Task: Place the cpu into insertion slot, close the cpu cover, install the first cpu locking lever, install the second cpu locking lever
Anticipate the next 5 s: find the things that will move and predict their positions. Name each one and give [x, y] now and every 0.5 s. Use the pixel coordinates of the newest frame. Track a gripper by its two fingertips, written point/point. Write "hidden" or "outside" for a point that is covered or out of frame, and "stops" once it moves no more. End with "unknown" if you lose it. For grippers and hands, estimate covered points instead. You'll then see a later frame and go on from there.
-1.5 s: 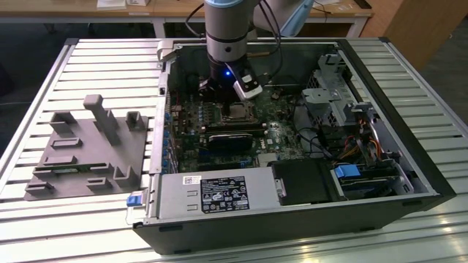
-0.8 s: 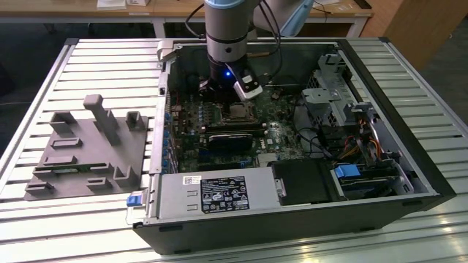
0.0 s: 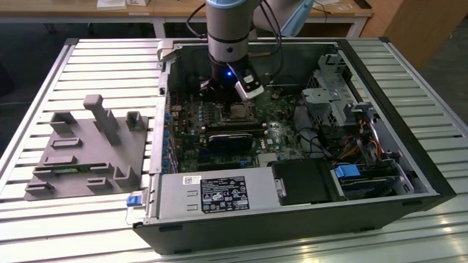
gripper: [228, 114]/[228, 114] [229, 113]/[228, 113] [229, 112]/[228, 112] [229, 111]/[228, 111] [231, 111]/[231, 111] [237, 111]/[236, 111] [238, 111]/[237, 111] [238, 109]/[238, 109] [238, 106]/[238, 106] stops

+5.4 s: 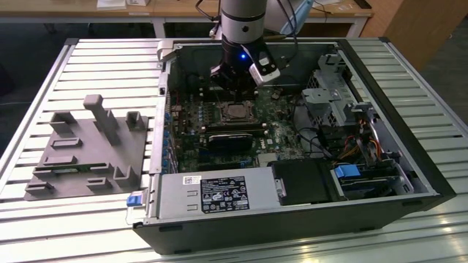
gripper: [238, 103]/[238, 103] [238, 103]/[238, 103] [236, 103]/[235, 103] [233, 104]/[233, 104] [228, 104]/[228, 104] [224, 104]/[223, 104] [221, 104]/[221, 104] [217, 104]/[217, 104] [215, 105]/[214, 105] stops

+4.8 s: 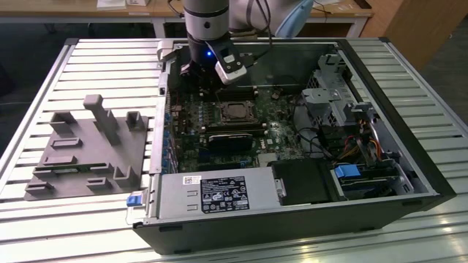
gripper: [214, 103]/[214, 103] [214, 101]/[214, 101] [214, 99]/[214, 99] [211, 98]/[211, 98] [210, 96]/[210, 96] [209, 94]/[209, 94] [208, 91]/[208, 91] [209, 90]/[209, 90] [212, 90]/[212, 90] [216, 90]/[216, 90] [220, 90]/[220, 90]

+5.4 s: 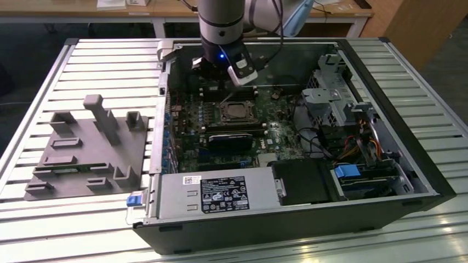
gripper: [223, 91]/[223, 91] [226, 91]/[226, 91] [227, 91]/[226, 91] [227, 90]/[227, 90] [230, 91]/[229, 91] [231, 91]/[231, 91] [233, 92]/[232, 92] [234, 92]/[234, 92] stops

